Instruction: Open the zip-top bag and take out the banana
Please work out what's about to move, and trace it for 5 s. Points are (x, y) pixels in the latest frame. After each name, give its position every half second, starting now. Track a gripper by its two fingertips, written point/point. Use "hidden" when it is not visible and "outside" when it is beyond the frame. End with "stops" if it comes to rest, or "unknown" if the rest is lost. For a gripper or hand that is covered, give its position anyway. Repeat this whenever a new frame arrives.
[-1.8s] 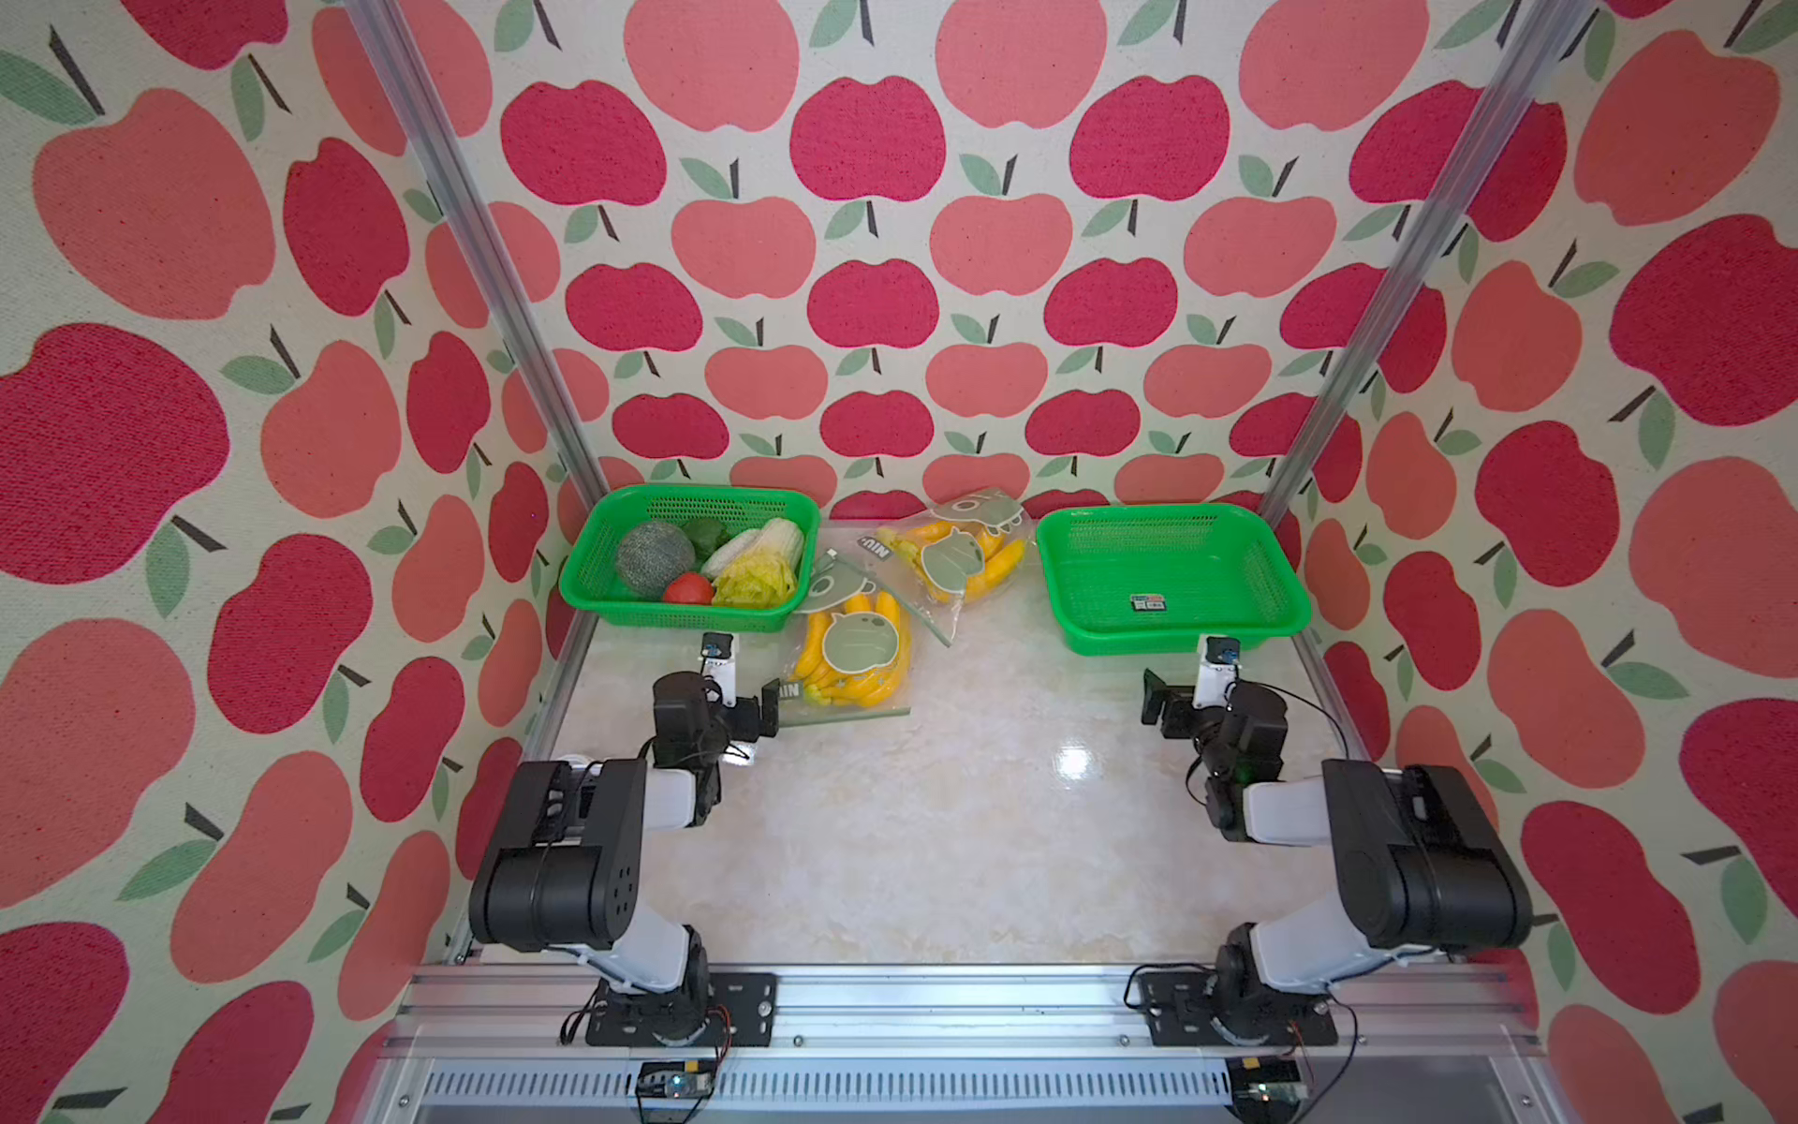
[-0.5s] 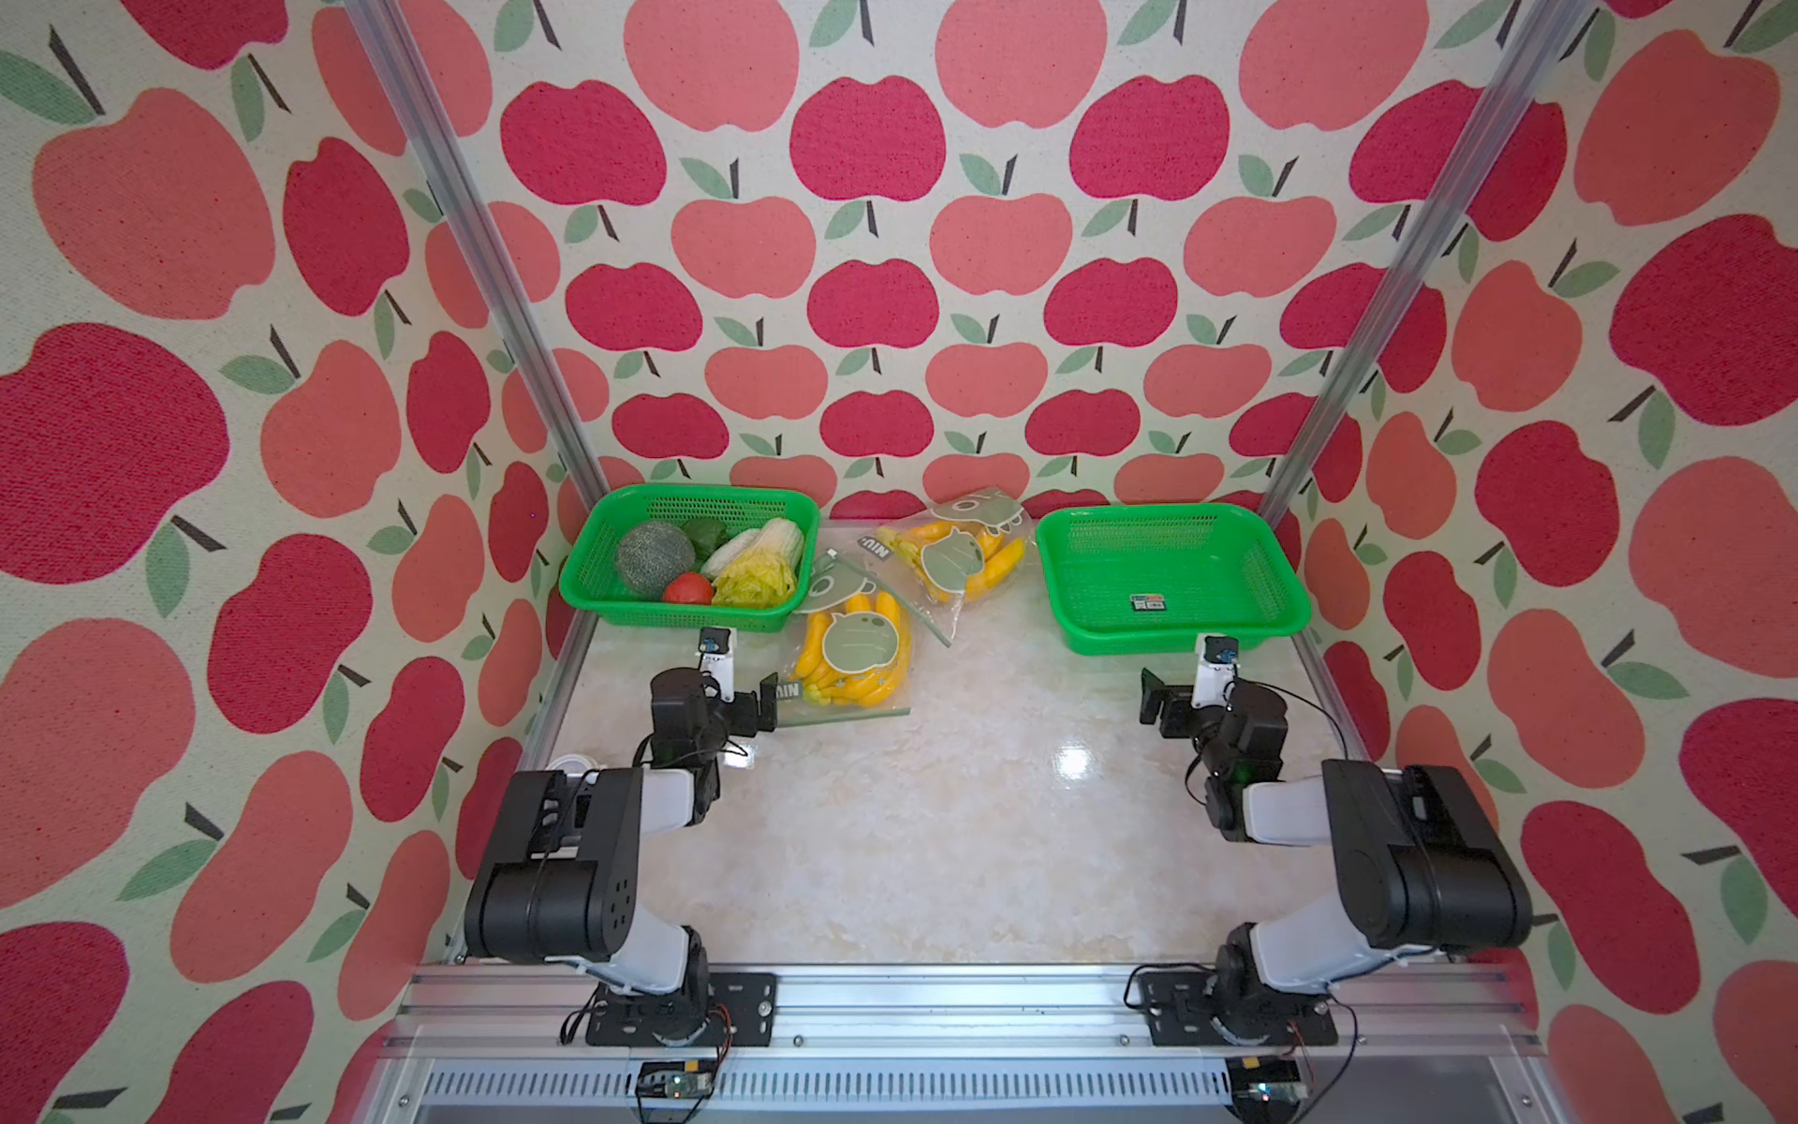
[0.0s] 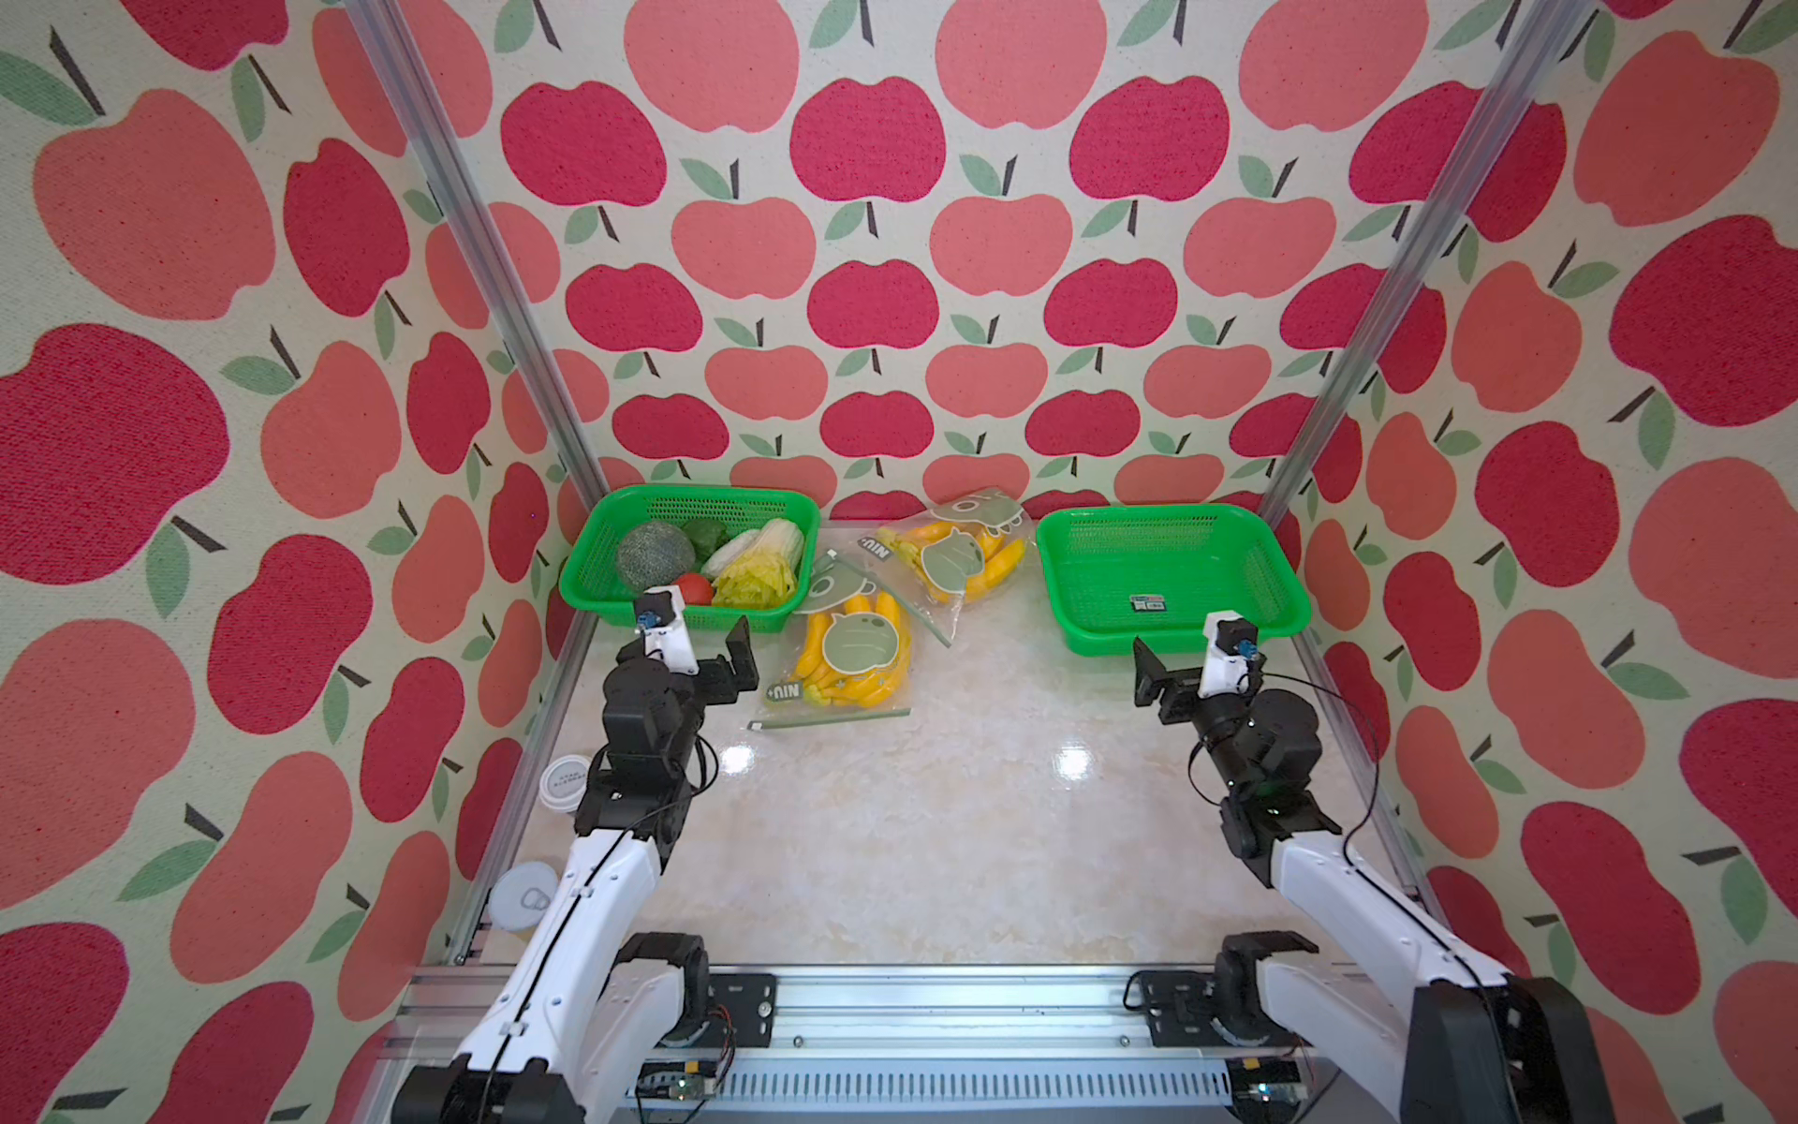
zip-top bag with green print: (846, 643) (846, 643) (846, 643) (848, 642) (866, 647) (898, 692) (907, 707) (911, 700) (919, 691) (929, 691) (933, 695)
yellow banana: (888, 646) (889, 645) (890, 644) (892, 642) (902, 650) (934, 683) (943, 694) (949, 684) (958, 672) stops
yellow banana: (851, 652) (852, 652) (853, 652) (856, 650) (868, 658) (902, 703) (912, 716) (923, 707) (937, 695) stops
yellow banana: (818, 663) (819, 663) (820, 663) (822, 661) (834, 669) (878, 719) (890, 733) (903, 724) (920, 712) (930, 714) (933, 719)
robot's left gripper: (670, 627)/(745, 621) (706, 684)/(767, 657) (762, 702)/(816, 679) (790, 703)/(836, 687) (818, 711)/(860, 703) (818, 729)/(870, 727) (865, 794)/(898, 794) (898, 791)/(906, 791) (928, 754)/(931, 754) (929, 790)/(949, 792) (938, 829)/(958, 830)
robot's right gripper: (1135, 642)/(1206, 633) (1138, 656)/(1189, 685) (933, 657)/(985, 669) (867, 671)/(901, 676) (899, 695)/(900, 695) (972, 726)/(973, 726) (994, 731)/(995, 731) (1006, 723)/(1008, 724) (980, 736)/(1010, 741) (964, 775)/(990, 783) (969, 784)/(993, 793)

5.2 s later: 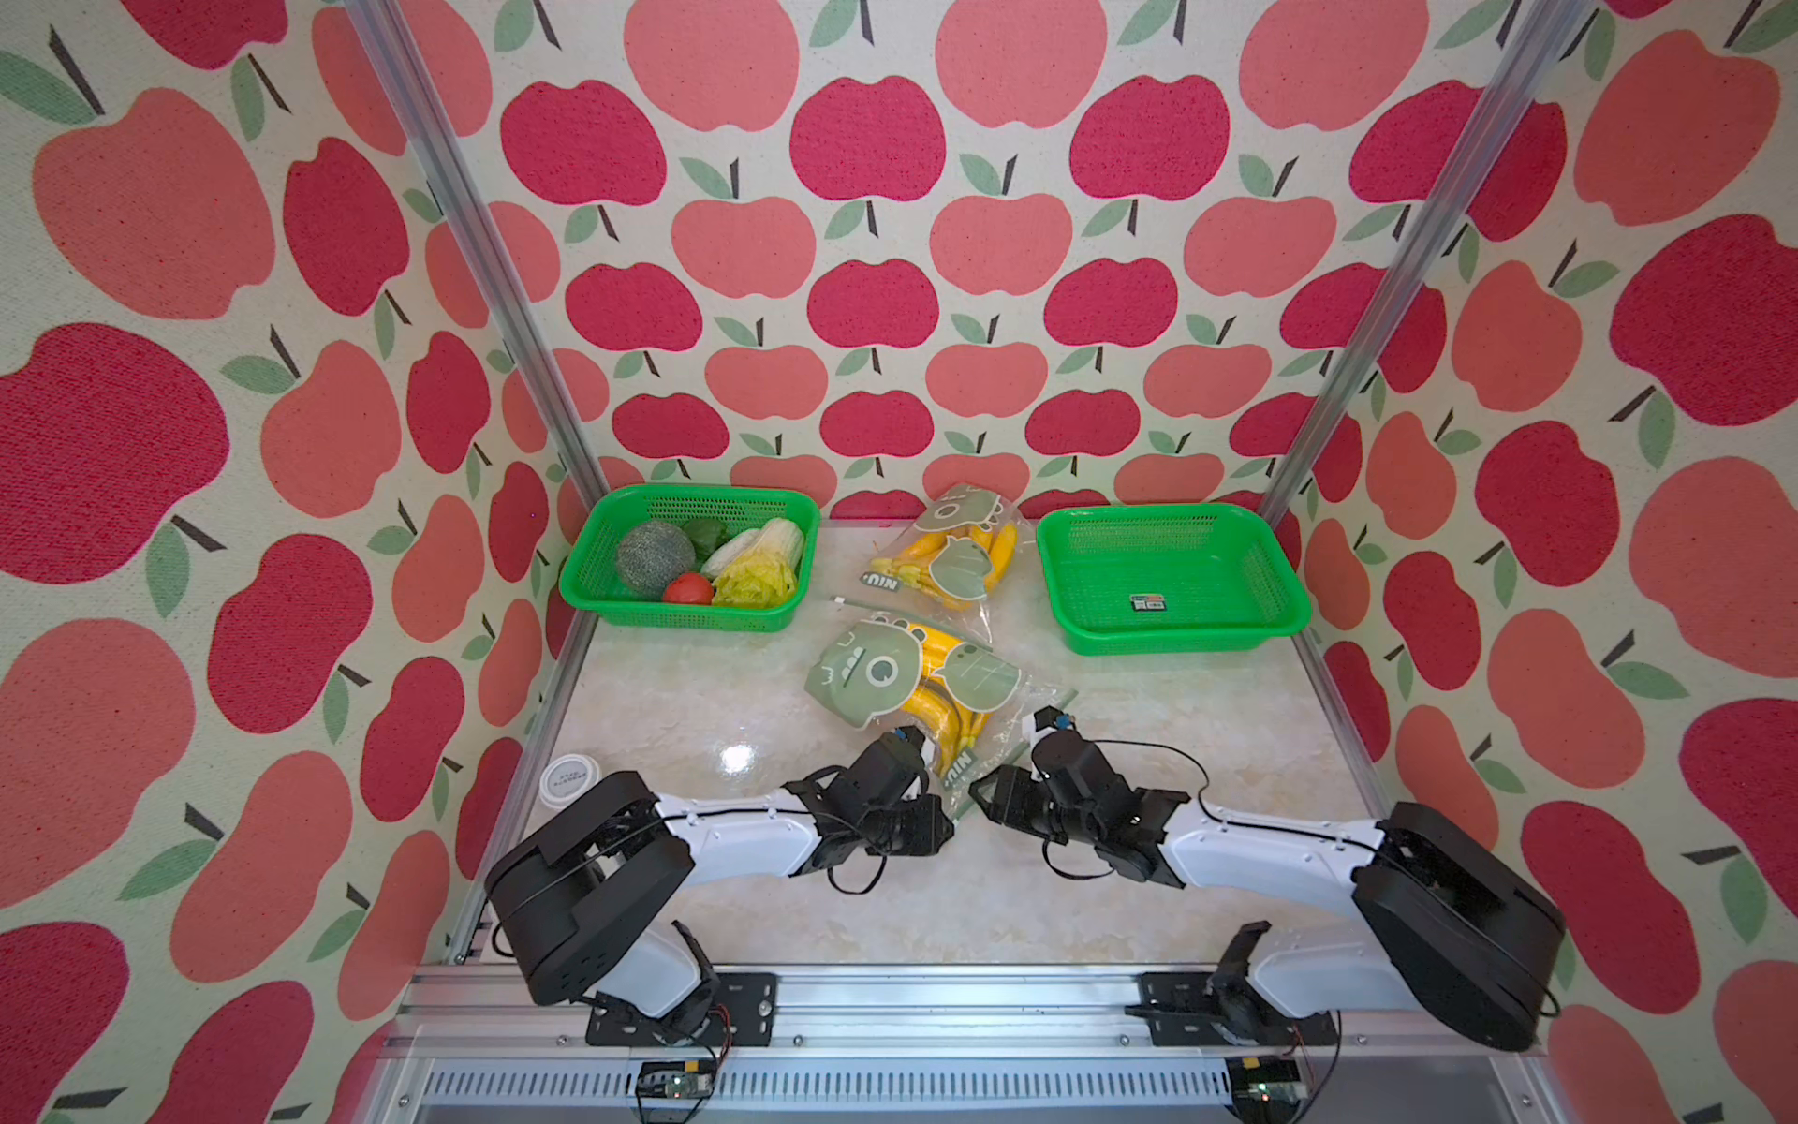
robot's left gripper: (945, 831)/(954, 831) (958, 819)/(959, 820) (973, 797)/(974, 797) (979, 783)/(979, 783) stops
robot's right gripper: (970, 790)/(994, 798) (973, 795)/(994, 802) (968, 784)/(985, 791) (973, 769)/(984, 779) (974, 766)/(979, 772) (980, 766)/(983, 769) (981, 766)/(984, 769) (980, 755)/(983, 758) (979, 752)/(982, 755) (978, 744)/(981, 747) (980, 734)/(983, 737)

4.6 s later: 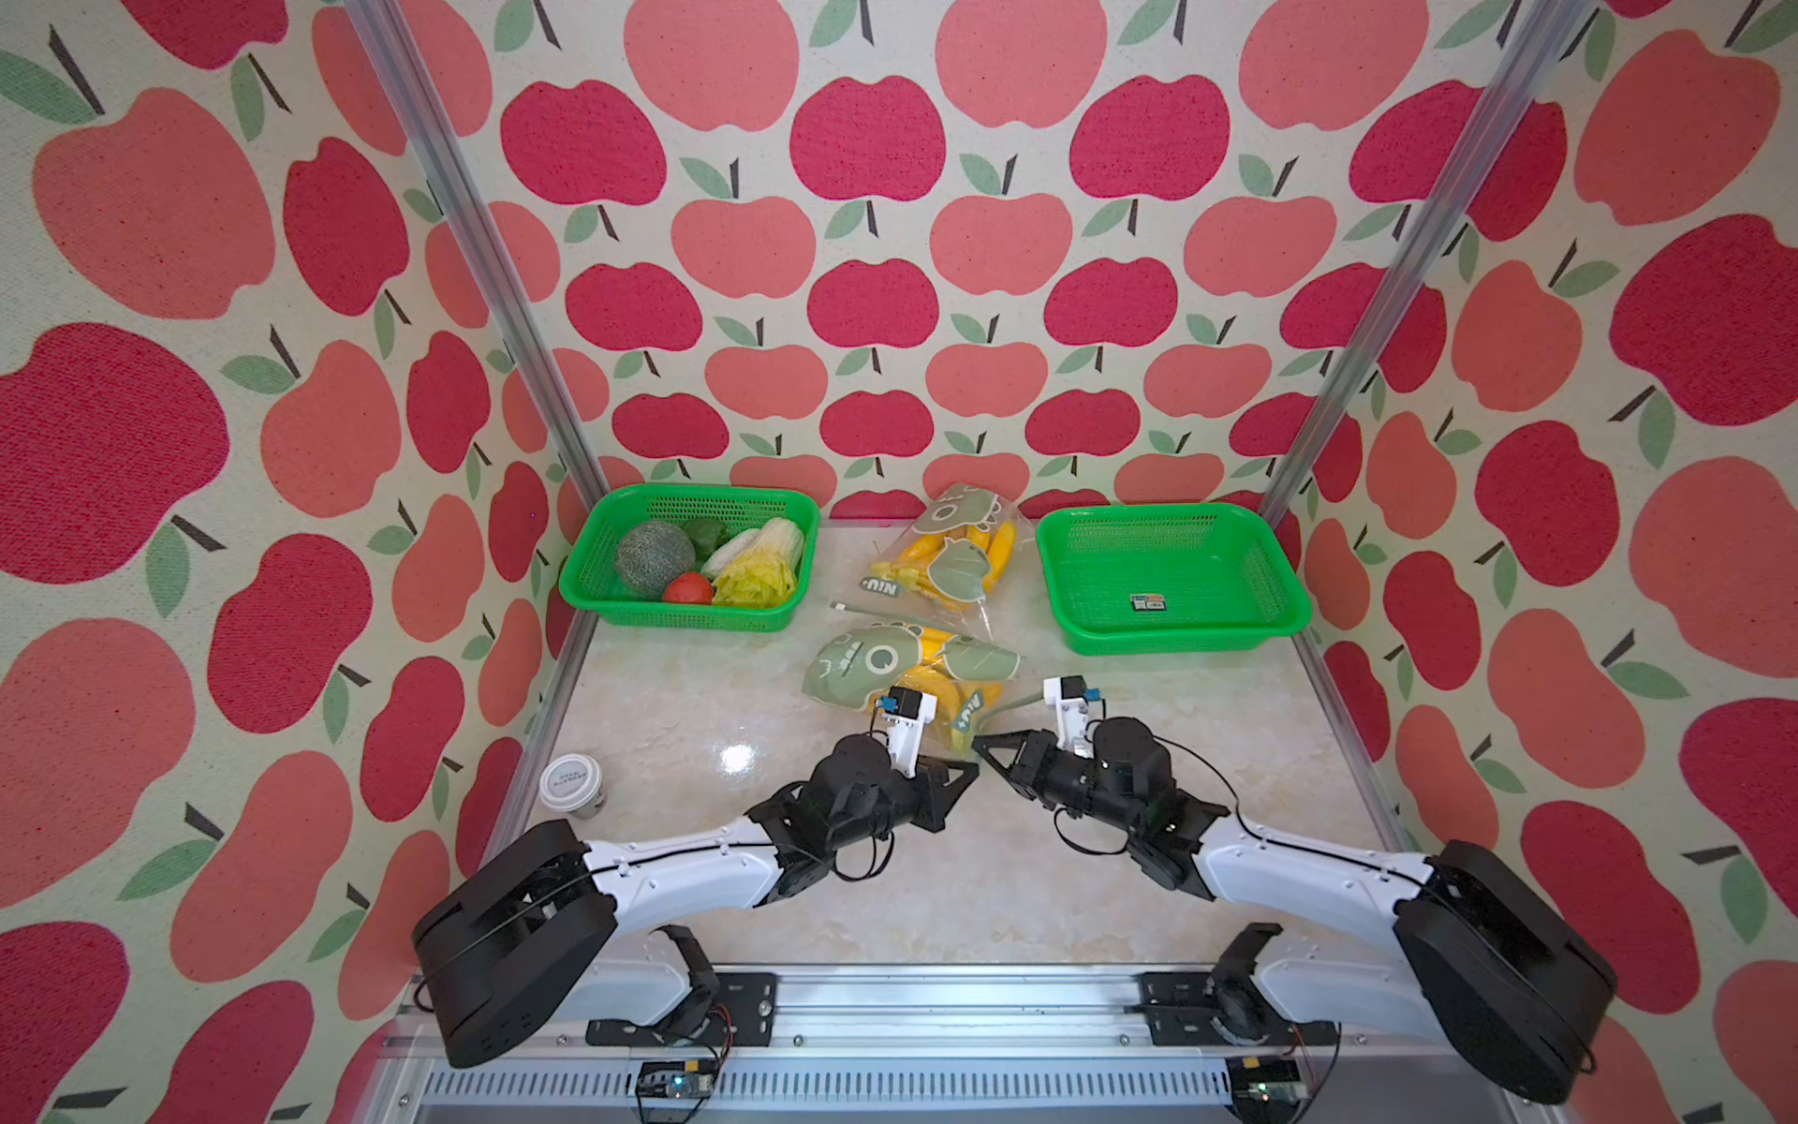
zip-top bag with green print: (927, 683) (929, 691) (929, 699) (924, 706) (923, 713) (921, 724) (930, 745) stops
yellow banana: (966, 660) (965, 667) (963, 672) (960, 676) (957, 681) (954, 686) (950, 697) stops
yellow banana: (944, 680) (941, 688) (938, 694) (935, 695) (932, 701) (927, 710) (927, 728) stops
yellow banana: (927, 694) (924, 703) (921, 711) (918, 712) (915, 718) (910, 729) (910, 748) stops
robot's left gripper: (977, 772)/(978, 773) (982, 784)/(983, 784) (982, 791)/(983, 792) (971, 803)/(972, 803) (959, 817)/(960, 818) (946, 833)/(947, 834) (925, 760)/(977, 796) (967, 755)/(1028, 802) stops
robot's right gripper: (977, 742)/(979, 744) (993, 723)/(995, 726) (1015, 709)/(1018, 712) (1047, 696)/(1050, 700) (1065, 687)/(1068, 691) (1064, 690)/(1067, 694) (1055, 690)/(1059, 693) (1046, 682)/(1051, 686) (1062, 687)/(1073, 696) (1067, 740)/(1079, 749) (1049, 755)/(1062, 763)

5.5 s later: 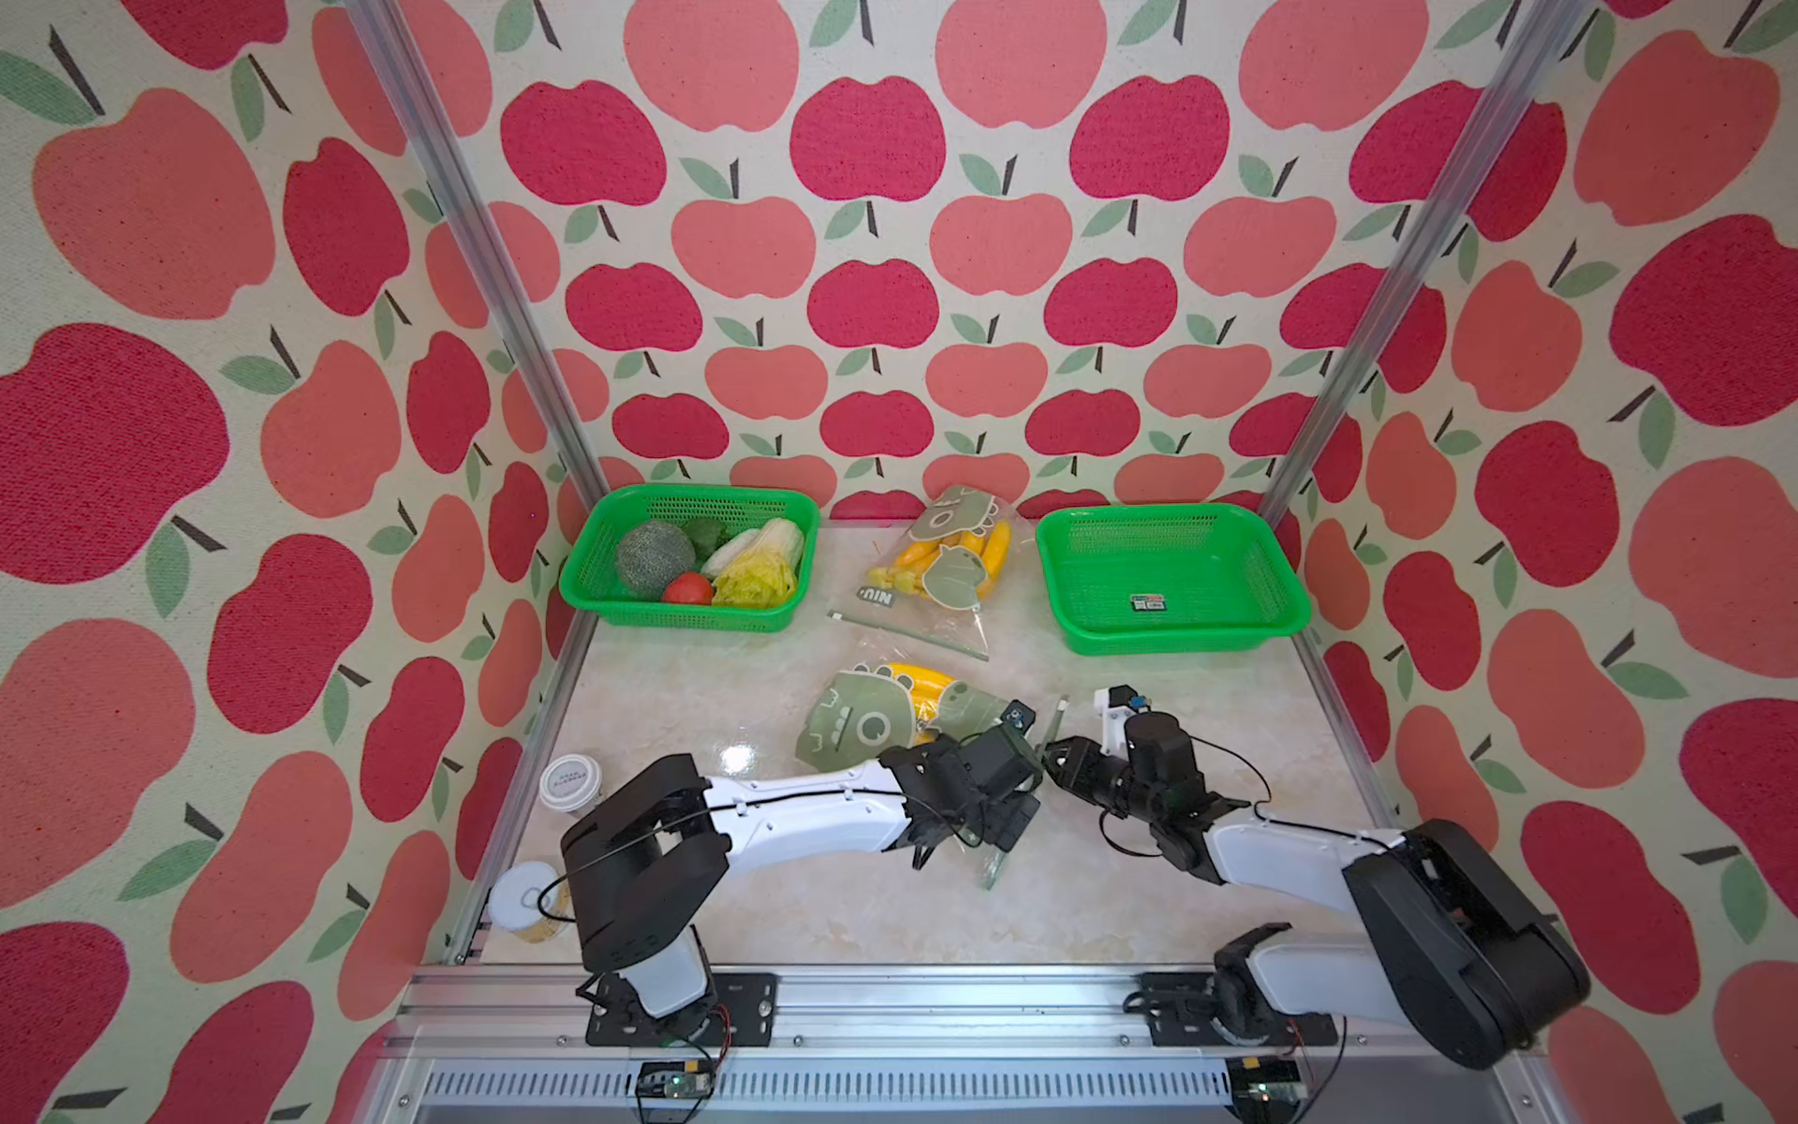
robot's left gripper: (962, 762)/(1021, 806) (961, 759)/(1021, 802) (966, 768)/(997, 788) (976, 758)/(977, 759) (972, 731)/(974, 732) (985, 738)/(986, 739) (985, 731)/(1010, 746) (797, 693)/(867, 693) (807, 714)/(856, 706) (824, 718)/(851, 714) (834, 715)/(846, 713)
robot's right gripper: (1035, 751)/(1046, 757) (1016, 740)/(1018, 741) (1019, 741)/(1020, 742) (1032, 747)/(1033, 748) (1033, 745)/(1042, 748) (1012, 757)/(1033, 758) (962, 747)/(988, 750) (957, 748)/(986, 750) stops

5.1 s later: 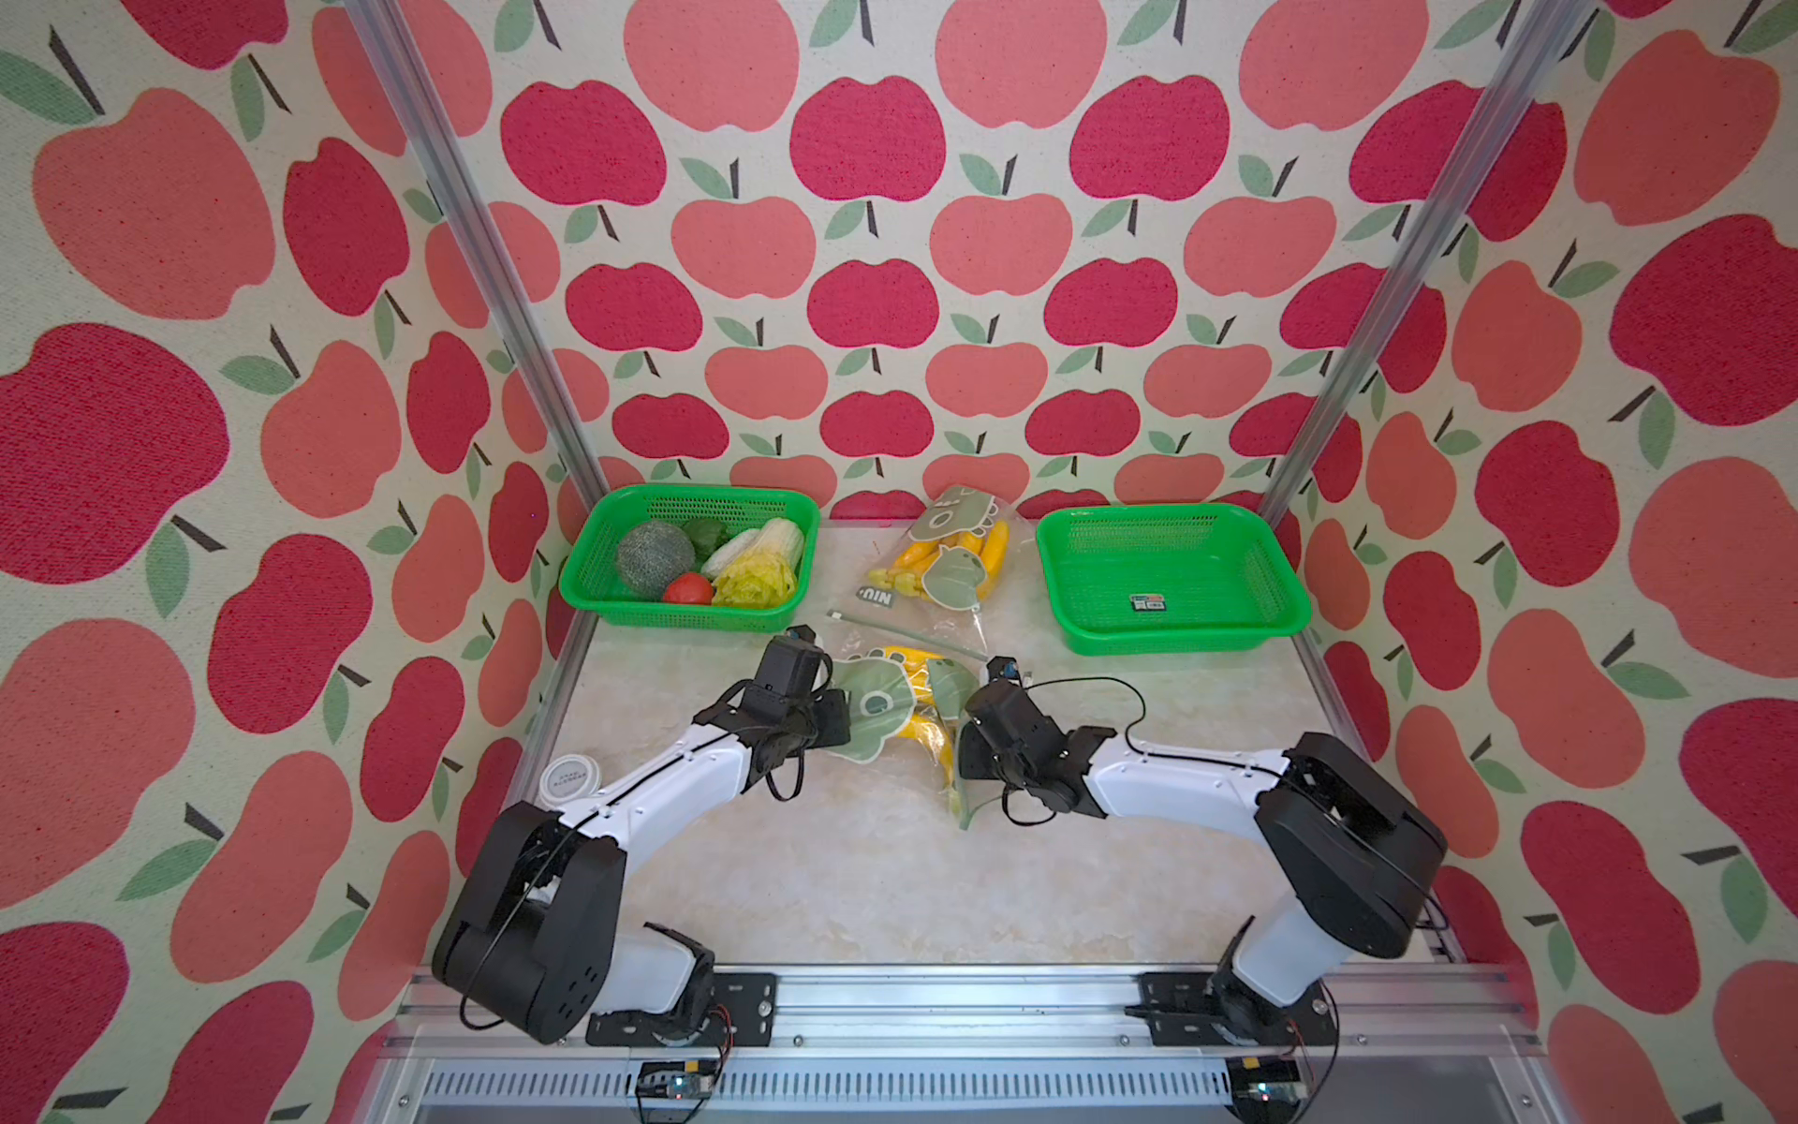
yellow banana: (938, 686) (940, 686) (944, 688) (950, 688) (950, 692) (948, 695) (946, 696) (944, 694) (952, 695) (991, 697) (1073, 661)
yellow banana: (924, 736) (925, 736) (927, 736) (922, 736) (925, 736) (927, 739) (926, 741) (922, 739) (911, 737) (895, 733) (888, 735)
robot's left gripper: (835, 715)/(844, 714) (840, 718)/(842, 717) (839, 719)/(841, 719) (822, 716)/(823, 716) (831, 720)/(832, 720) (835, 723)/(837, 722) (837, 725)/(838, 725) (834, 724)/(835, 724) (821, 723)/(822, 723) (797, 720)/(799, 720) (776, 728)/(777, 728)
robot's right gripper: (958, 742)/(977, 743) (957, 739)/(978, 740) (978, 744)/(991, 744) (993, 750)/(1007, 750) (981, 764)/(1014, 763) (968, 784)/(988, 779) (955, 799)/(977, 792) (967, 787)/(981, 783) (1001, 770)/(1012, 767) (1033, 769)/(1043, 766) (1129, 752)/(1138, 753)

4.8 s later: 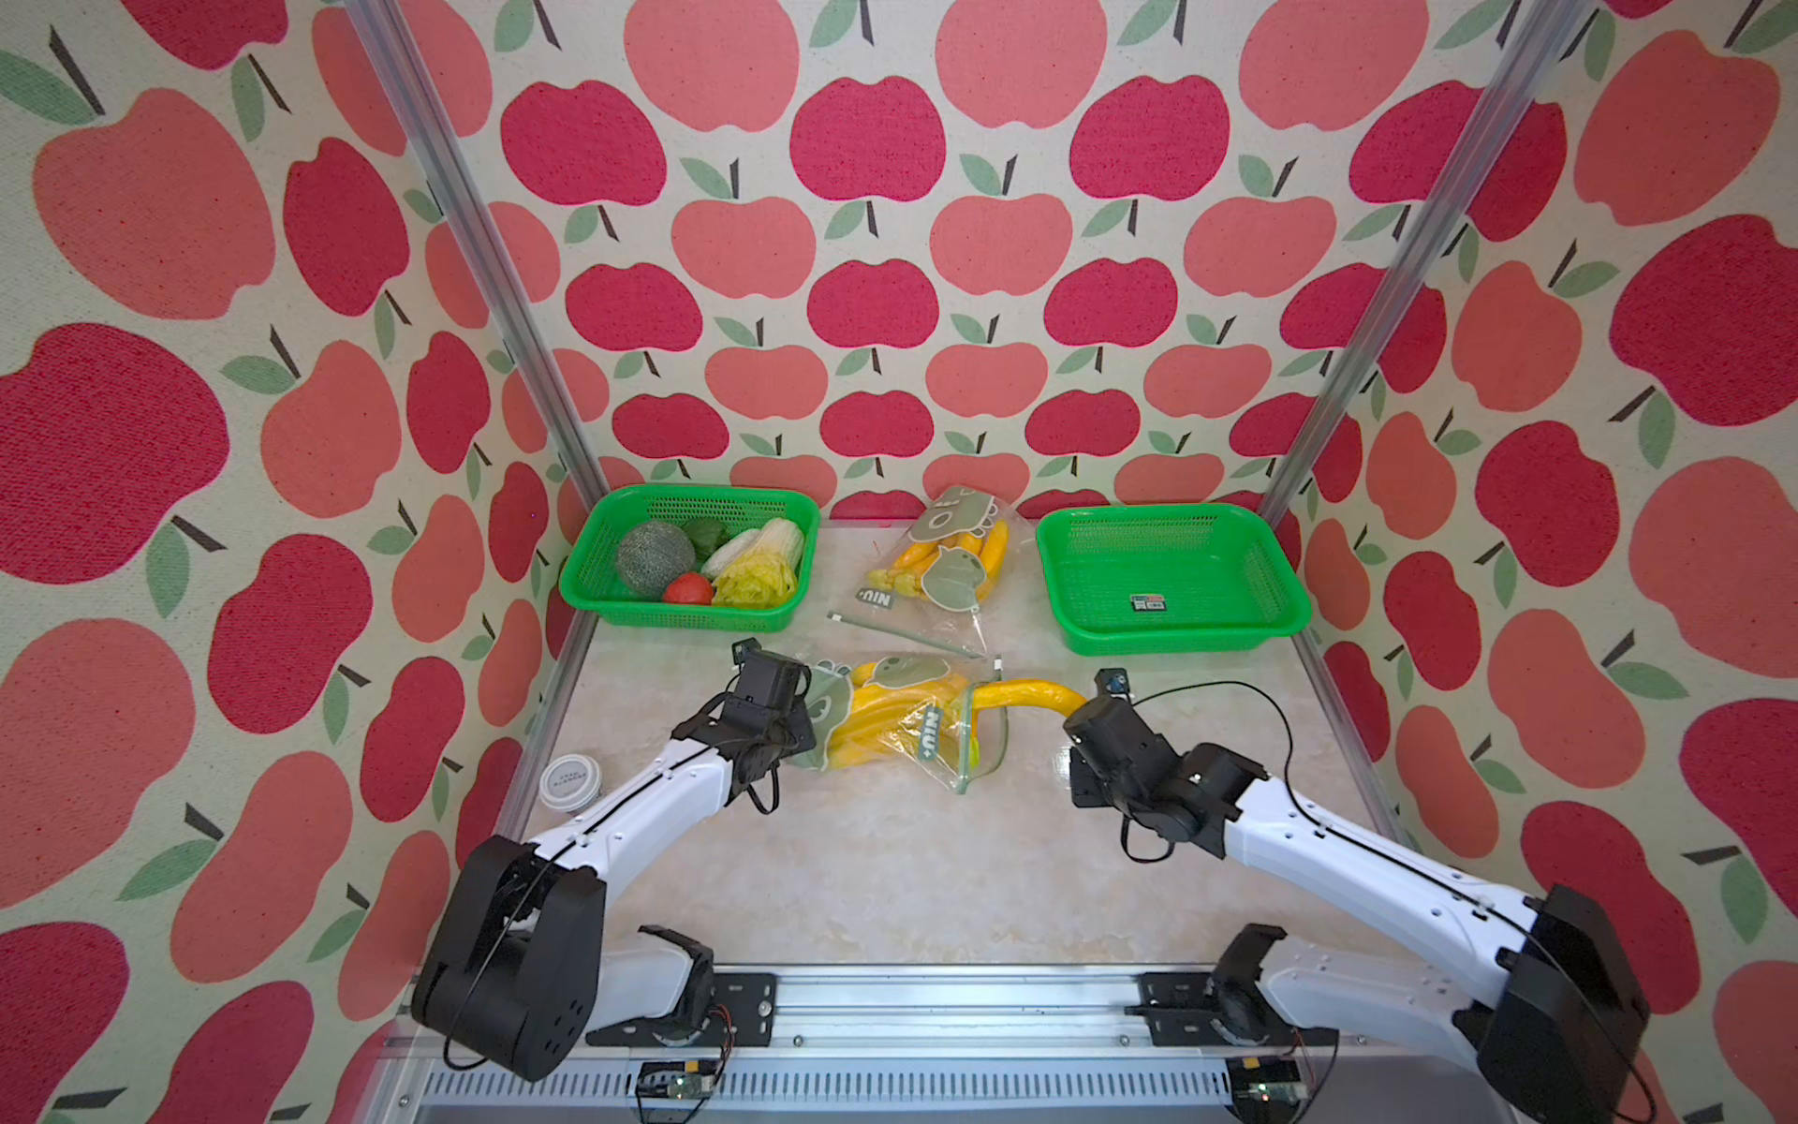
yellow banana: (1031, 697) (1135, 607) (1199, 543) (1218, 531) (1205, 555) (1205, 573) stops
robot's right gripper: (1087, 761)/(1097, 761) (1180, 694)/(1190, 697) (1248, 604)/(1255, 609) (1244, 595)/(1251, 599) (1228, 599)/(1254, 613) (1037, 645)/(1067, 645) (965, 765)/(993, 754) (938, 749)/(968, 737) (951, 747)/(965, 743) (967, 746)/(980, 742) (991, 749)/(1004, 745)

